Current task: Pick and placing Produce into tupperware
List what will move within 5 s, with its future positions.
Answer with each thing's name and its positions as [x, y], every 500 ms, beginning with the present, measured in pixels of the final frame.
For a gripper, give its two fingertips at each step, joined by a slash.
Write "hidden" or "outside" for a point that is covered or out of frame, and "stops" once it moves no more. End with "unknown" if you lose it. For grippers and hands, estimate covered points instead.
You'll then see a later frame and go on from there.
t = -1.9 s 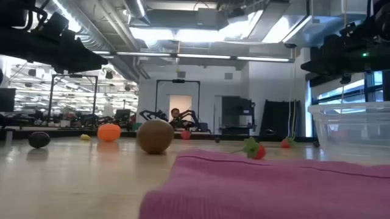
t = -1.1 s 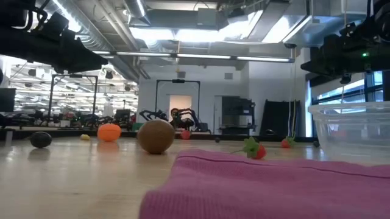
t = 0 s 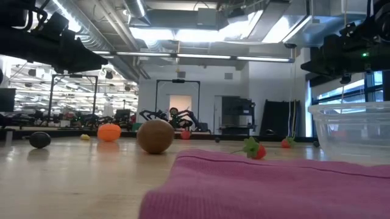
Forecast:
robot's right gripper: [302, 70]/[302, 70] [302, 70]/[302, 70] [303, 67]/[303, 67] [307, 52]/[307, 52] [302, 71]/[306, 76] [303, 99]/[309, 104] [305, 124]/[310, 127] [304, 132]/[312, 137] [307, 141]/[315, 146] [308, 144]/[316, 148] [309, 148]/[317, 152]

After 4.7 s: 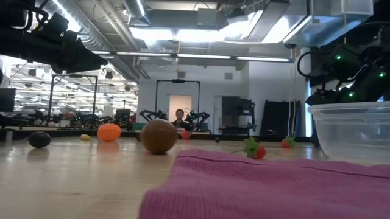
small blackberry: [316, 144] [316, 144] [316, 144] [316, 144] [316, 144] [316, 144] [316, 144] [316, 144] [311, 137] [296, 121] [329, 97]
robot's right gripper: [310, 147]/[318, 151] [310, 149]/[318, 152] [311, 152]/[319, 155] [314, 154]/[320, 156] [316, 155]/[321, 156] [316, 155]/[321, 156] [319, 156]/[322, 157] [318, 155]/[322, 157] [312, 151]/[316, 153] [288, 121]/[291, 124] [326, 72]/[325, 76]

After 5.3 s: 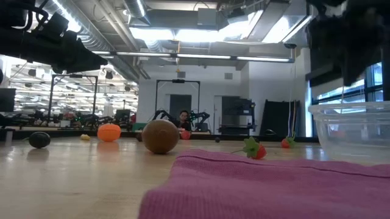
small blackberry: [348, 83] [355, 128] [366, 150] [327, 149] [321, 150] stops
robot's right gripper: [354, 94]/[353, 97] [356, 145]/[355, 146] [351, 143]/[350, 147] [294, 81]/[294, 94] [271, 77]/[272, 80] [277, 123]/[280, 122] [275, 126]/[281, 126] [271, 128]/[279, 128] [286, 155]/[294, 153] [281, 155]/[288, 153] [281, 154]/[285, 153]

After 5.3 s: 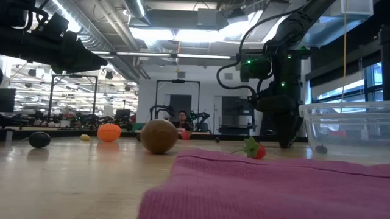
red strawberry: [286, 143] [275, 133] [291, 66] [311, 93] [331, 120] [351, 147] stops
robot's right gripper: [281, 154]/[284, 153] [270, 137]/[273, 137] [293, 71]/[296, 75] [340, 127]/[341, 129] [354, 147]/[356, 147] [355, 126]/[354, 126] [252, 68]/[255, 74] [240, 115]/[246, 118] [238, 132]/[247, 134] stops

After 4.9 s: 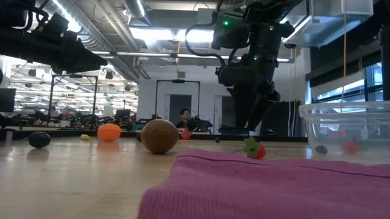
dark oval fruit: hidden hidden hidden hidden hidden [280, 85] [335, 108] [343, 139] [343, 146] stops
robot's right gripper: [237, 132]/[248, 134] [238, 133]/[248, 134] [242, 146]/[252, 145] [246, 156]/[254, 154] [249, 154]/[252, 153] [279, 90]/[283, 94] [334, 124]/[337, 126] [341, 147]/[344, 149] [345, 142]/[349, 147] [272, 71]/[261, 79] [254, 102]/[232, 103]

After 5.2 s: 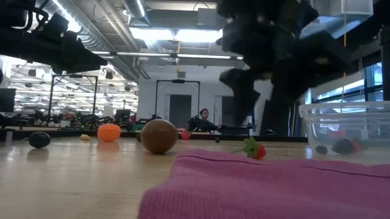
red strawberry: [255, 149] [257, 149] [258, 149] [245, 125] [274, 83] [326, 107] [352, 142] [358, 147] stops
robot's right gripper: [267, 133]/[238, 132] [273, 158]/[240, 151] [267, 173]/[244, 167] [259, 155]/[248, 152] [276, 68]/[273, 72] [338, 126]/[335, 128] [350, 147]/[345, 148] [334, 101]/[324, 107] [214, 42]/[217, 51] [205, 92]/[210, 94] [202, 127]/[208, 128]

